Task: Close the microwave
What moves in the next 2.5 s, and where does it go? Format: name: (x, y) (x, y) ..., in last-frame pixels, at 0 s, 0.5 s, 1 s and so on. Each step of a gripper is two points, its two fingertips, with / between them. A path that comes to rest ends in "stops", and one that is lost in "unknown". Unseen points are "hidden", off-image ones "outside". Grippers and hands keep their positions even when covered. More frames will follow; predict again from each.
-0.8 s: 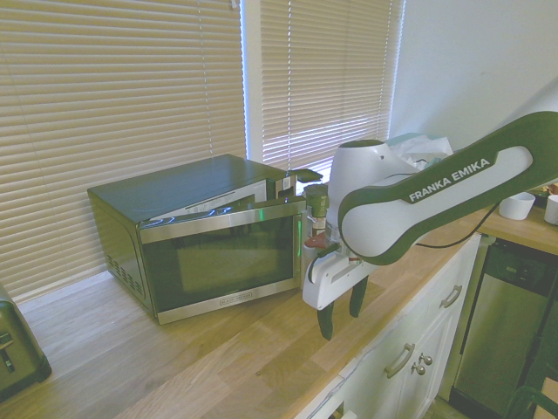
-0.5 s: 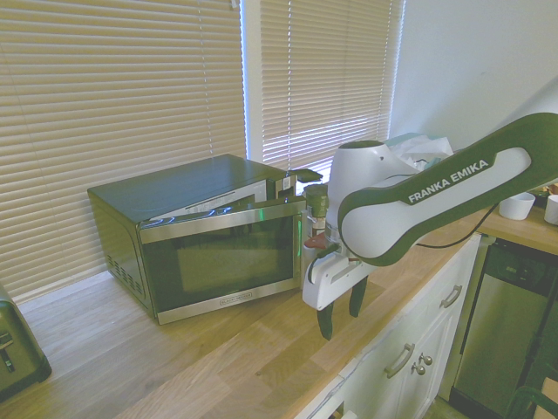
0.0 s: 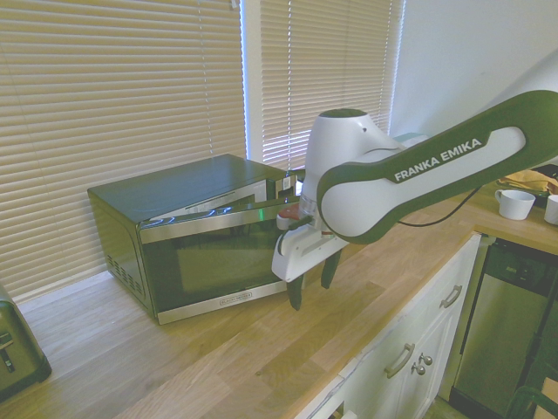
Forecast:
microwave door: (228, 260) (226, 258) (223, 256) (216, 249) (212, 247) (212, 247)
robot gripper: (296, 309)/(325, 288) (268, 276)/(299, 259) (240, 243)/(274, 230) (224, 226)/(259, 216) (223, 226)/(260, 217) (247, 247)/(280, 237)

